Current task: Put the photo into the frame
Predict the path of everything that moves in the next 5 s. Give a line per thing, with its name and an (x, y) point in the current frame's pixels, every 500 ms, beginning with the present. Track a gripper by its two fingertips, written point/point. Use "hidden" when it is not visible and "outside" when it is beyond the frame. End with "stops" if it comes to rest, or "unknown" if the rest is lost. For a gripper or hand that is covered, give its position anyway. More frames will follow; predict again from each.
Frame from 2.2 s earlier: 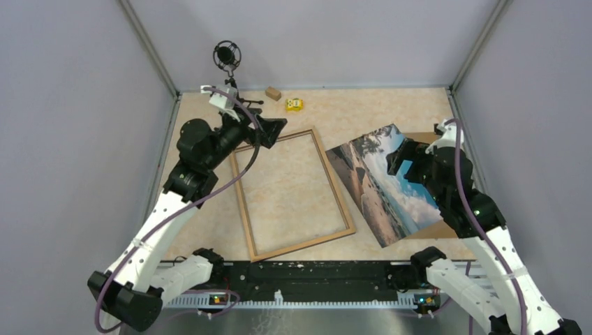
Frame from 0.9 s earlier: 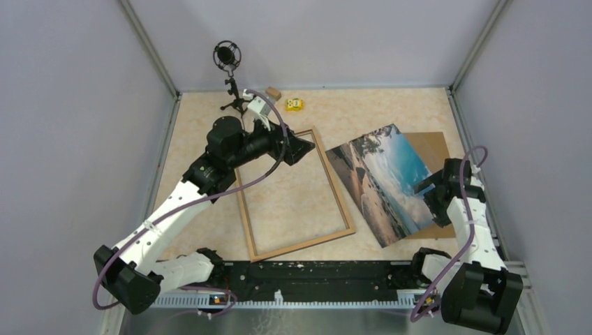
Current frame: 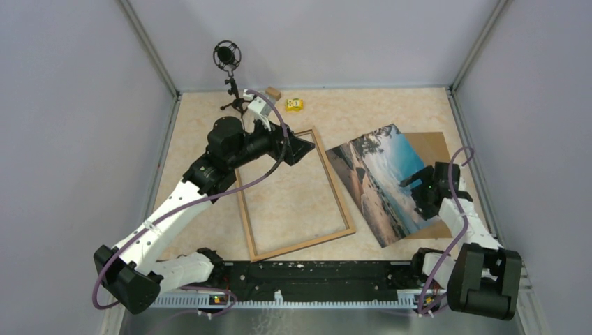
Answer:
robot's left gripper: (295, 133)/(314, 144) (296, 134)/(315, 145) (297, 135)/(316, 146) (298, 135)/(316, 146) (301, 138)/(319, 148) (322, 160)/(335, 164) (362, 196)/(378, 196) (378, 192)/(395, 192) (390, 194)/(405, 197) (388, 190)/(403, 191) (387, 189)/(402, 190)
robot's right gripper: (401, 186)/(415, 208) (394, 208)/(414, 230) (396, 223)/(414, 247) (385, 217)/(401, 240) (377, 194)/(391, 215) (377, 174)/(397, 188) (401, 164)/(422, 179) (414, 168)/(434, 185) (454, 173)/(468, 196) (462, 180)/(472, 205) (460, 179)/(467, 203)

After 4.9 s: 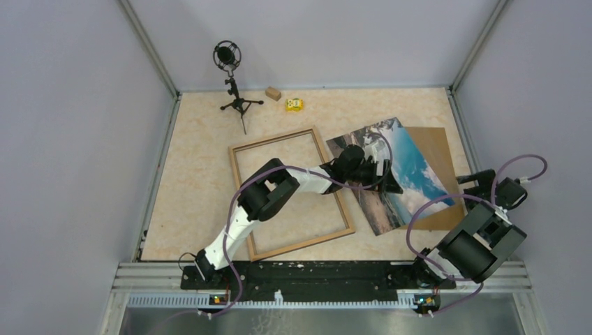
robot's left gripper: (387, 189)/(402, 190) (387, 189)/(401, 191) (387, 189)/(401, 191) (387, 189)/(400, 191) (386, 187)/(400, 189) (380, 186)/(394, 186) (359, 151)/(373, 155) (341, 155)/(356, 157) (353, 194)/(363, 179) (368, 178)/(369, 167) (369, 168)/(369, 168)
robot's right gripper: (460, 178)/(467, 203) (463, 175)/(471, 198) (458, 180)/(466, 204) (460, 176)/(467, 199) (440, 166)/(444, 185) (432, 167)/(433, 174) (437, 161)/(437, 161) (441, 153)/(441, 153) (442, 151)/(442, 151) (439, 155)/(439, 155) (437, 157)/(437, 158)

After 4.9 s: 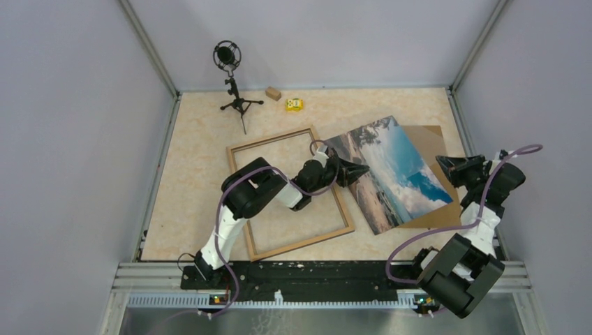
clear plastic pane: (391, 173) (379, 169) (347, 168) (308, 176) (295, 183) (290, 188) stops
robot's left gripper: (369, 168)/(369, 167) (363, 160)/(363, 160) (313, 151)/(313, 151) (286, 184)/(286, 184) (272, 195)/(272, 195) (266, 204)/(266, 204) (265, 209)/(265, 209) (264, 209)/(264, 209) (264, 212)/(264, 212) stops
robot's right gripper: (438, 157)/(438, 157) (437, 158)/(446, 174) (424, 154)/(439, 172) (382, 117)/(397, 129) (359, 131)/(375, 139) (360, 130)/(376, 139) (359, 131)/(376, 140) stops

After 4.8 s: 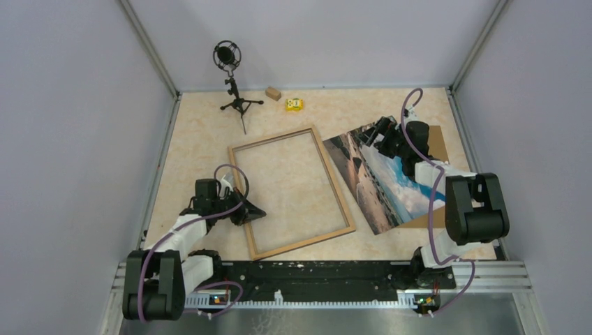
robot's left gripper: (265, 213)/(265, 213) (266, 210)/(266, 210) (265, 210)/(266, 210) (258, 212)/(267, 203) (248, 214)/(263, 200) (243, 202)/(262, 190) (286, 170)/(306, 173) (293, 167)/(311, 175) (268, 163)/(293, 165) (239, 161)/(267, 156) (235, 161)/(261, 155)
robot's right gripper: (357, 135)/(373, 144) (357, 135)/(373, 144) (357, 136)/(373, 144) (357, 136)/(373, 145) (357, 137)/(372, 145) (356, 138)/(372, 146) (347, 156)/(366, 161) (356, 183)/(383, 184) (355, 199)/(378, 189) (357, 202)/(368, 195) (357, 204)/(366, 199)

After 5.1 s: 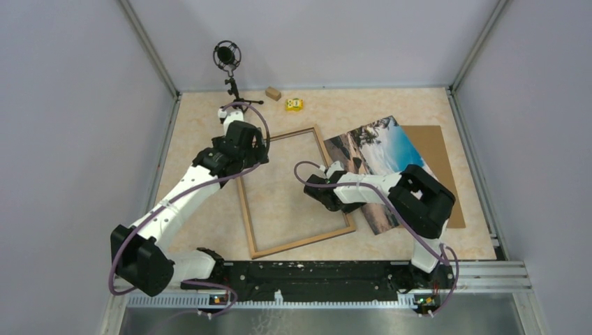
beach photo: (386, 173) (390, 171) (391, 170) (392, 169) (394, 166) (397, 163) (399, 160) (400, 162) (393, 164) stops
robot's left gripper: (234, 161)/(261, 155) (237, 161)/(263, 155) (239, 161)/(265, 155) (241, 160)/(267, 155) (242, 160)/(267, 155) (242, 160)/(268, 155) (243, 161)/(268, 156) (249, 161)/(274, 156) (286, 171)/(296, 158) (335, 168)/(342, 155) (350, 164)/(355, 158)
robot's right gripper: (359, 203)/(367, 199) (368, 201)/(371, 200) (369, 195)/(369, 195) (365, 196)/(376, 190) (369, 191)/(375, 188) (371, 187)/(376, 184) (374, 183)/(377, 181) (375, 182)/(375, 182) (365, 185)/(365, 184) (365, 180)/(366, 180) (364, 178)/(364, 178)

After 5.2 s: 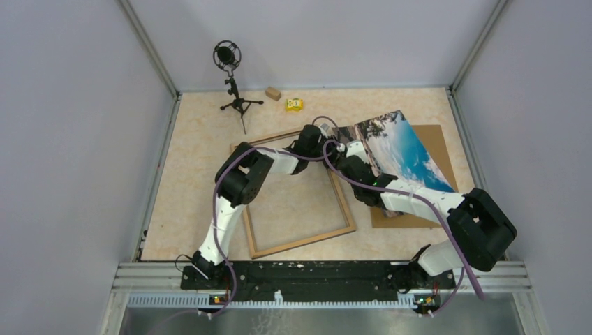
beach photo: (394, 163) (394, 163) (388, 170) (388, 170) (390, 170) (395, 174) (396, 171) (353, 162) (298, 161) (294, 183) (290, 186)
robot's left gripper: (353, 164)/(357, 160) (357, 160)/(357, 160) (355, 167)/(355, 167) (355, 161)/(355, 161) (354, 163)/(354, 162) (330, 152)/(340, 139) (285, 142)/(298, 133) (241, 112)/(265, 109) (221, 124)/(248, 116) (227, 128)/(254, 121) (234, 130)/(260, 125)
robot's right gripper: (364, 178)/(364, 178) (364, 180)/(364, 180) (352, 192)/(371, 184) (369, 188)/(378, 184) (372, 187)/(373, 186) (375, 186)/(375, 186) (385, 182)/(385, 182) (349, 158)/(349, 158) (289, 141)/(290, 141) (325, 181)/(325, 181) (322, 186)/(322, 186)

